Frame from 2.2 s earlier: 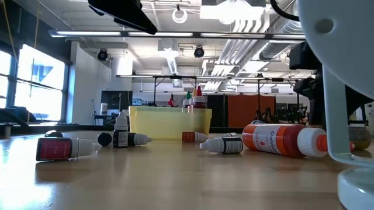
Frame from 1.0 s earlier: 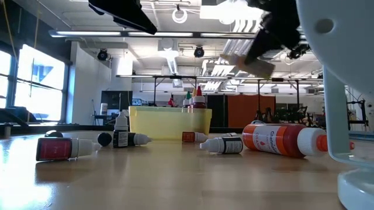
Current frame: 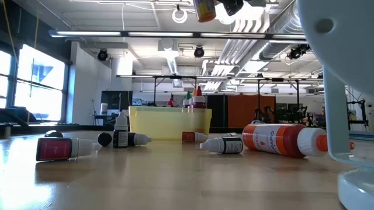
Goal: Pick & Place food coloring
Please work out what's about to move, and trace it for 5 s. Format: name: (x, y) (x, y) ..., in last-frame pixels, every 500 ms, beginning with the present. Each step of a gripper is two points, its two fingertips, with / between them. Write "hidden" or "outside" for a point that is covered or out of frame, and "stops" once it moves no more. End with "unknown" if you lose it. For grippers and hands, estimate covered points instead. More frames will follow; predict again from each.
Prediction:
yellow food coloring squeeze bottle: (203, 3) (204, 2) (205, 1) (202, 2) (200, 3) (193, 10) (179, 54) (171, 72) (154, 52) (149, 72) (163, 96)
robot's left gripper: outside outside outside outside outside outside (177, 39)/(182, 38) (179, 84)/(184, 84) (143, 28)/(145, 25) (144, 55)/(147, 52) (176, 84)/(180, 83)
robot's right gripper: outside outside outside outside outside (205, 17)/(204, 22) (220, 51)/(221, 53) (224, 54)/(224, 57) (227, 57)/(227, 60) (224, 54)/(225, 57) (220, 49)/(221, 53)

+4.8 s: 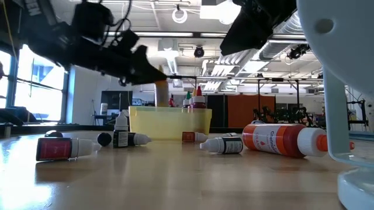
yellow food coloring squeeze bottle: (161, 92) (165, 102) (169, 112) (169, 114) (172, 113) (174, 111) (173, 111) (172, 112) (171, 115) stops
orange food coloring squeeze bottle: (290, 140) (290, 140) (290, 140) (290, 140) (290, 140) (290, 140) (290, 140) (290, 140) (290, 140) (286, 141) (280, 142)
small dark green dropper bottle: (223, 145) (223, 145) (223, 145) (223, 145) (223, 145) (223, 145) (223, 145) (223, 145) (223, 145) (209, 146) (191, 146)
robot's left gripper: (164, 78)/(167, 77) (173, 94)/(177, 93) (169, 99)/(174, 99) (169, 102)/(174, 101) (177, 95)/(182, 94) (175, 100)/(180, 100) (174, 100)/(179, 100) (172, 96)/(180, 98) (174, 55)/(181, 53) (167, 48)/(170, 44) (168, 47)/(171, 43)
robot's right gripper: (220, 48)/(221, 53) (220, 49)/(221, 53) (220, 49)/(221, 53) (220, 49)/(221, 53) (220, 49)/(221, 53) (220, 49)/(221, 53) (220, 49)/(221, 53) (220, 49)/(221, 53) (227, 40)/(224, 48) (263, 108)/(261, 115) (258, 137)/(256, 141)

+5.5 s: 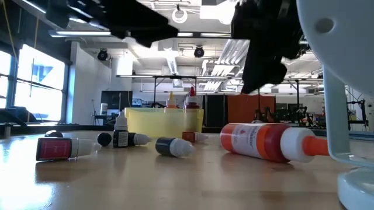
orange food coloring squeeze bottle: (274, 142) (259, 143) (263, 143) (261, 143) (264, 143) (264, 143) (246, 116) (224, 82) (201, 48) hidden hidden
robot's left gripper: (178, 31)/(169, 22) (211, 50)/(204, 49) (217, 44)/(212, 40) (223, 32)/(210, 27) (238, 89)/(215, 96) (251, 131)/(228, 144) (248, 137)/(229, 147) (235, 113)/(224, 118) (207, 47)/(203, 50) (167, 1)/outside outside
robot's right gripper: (242, 82)/(241, 92) (313, 30)/(302, 46) (311, 28)/(300, 41) (310, 27)/(299, 41) (305, 17)/(294, 33) (305, 17)/(293, 32) (305, 17)/(293, 32) (305, 17)/(293, 32) (264, 14)/(260, 21) outside/(245, 0) outside

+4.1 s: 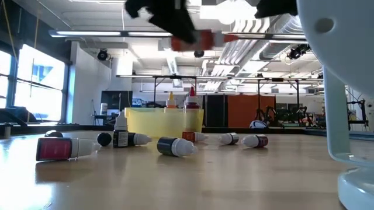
orange food coloring squeeze bottle: (197, 41) hidden hidden hidden hidden hidden hidden hidden hidden hidden (193, 1)
robot's left gripper: (196, 38)/(193, 41) outside outside outside outside outside outside outside outside outside outside
robot's right gripper: (258, 8)/(255, 14) outside outside outside outside outside outside outside outside outside outside

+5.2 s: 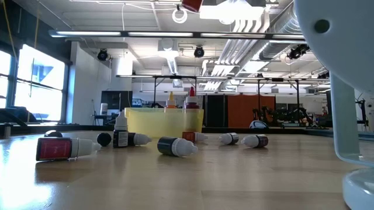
orange food coloring squeeze bottle: (193, 1) (191, 1) (191, 1) hidden hidden hidden (148, 59) (161, 74) (171, 90) (173, 102) (176, 109)
robot's left gripper: outside outside outside outside outside (140, 9)/(142, 5) (145, 45)/(146, 39) (159, 71)/(163, 67) (173, 85)/(178, 82) (170, 95)/(176, 93) (177, 105)/(183, 103)

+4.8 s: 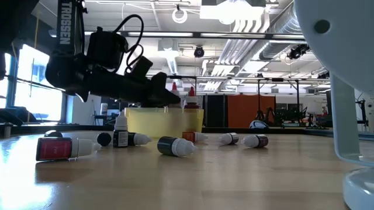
yellow food coloring squeeze bottle: hidden hidden (191, 112) (189, 112) (180, 114) (171, 116) stops
orange food coloring squeeze bottle: (175, 108) (178, 111) stops
robot's left gripper: (173, 102)/(179, 100) (176, 109)/(183, 107) (178, 111)/(184, 109) (176, 111)/(183, 109) (176, 106)/(185, 104) (178, 94)/(187, 91) (180, 48)/(187, 41) (153, 19)/(150, 10) (121, 63)/(112, 49) (125, 111)/(119, 107) (127, 128)/(123, 129)
robot's right gripper: outside outside outside outside outside outside outside (220, 61)/(217, 61) (220, 96)/(217, 92) (240, 107)/(233, 104) (238, 106)/(231, 103)

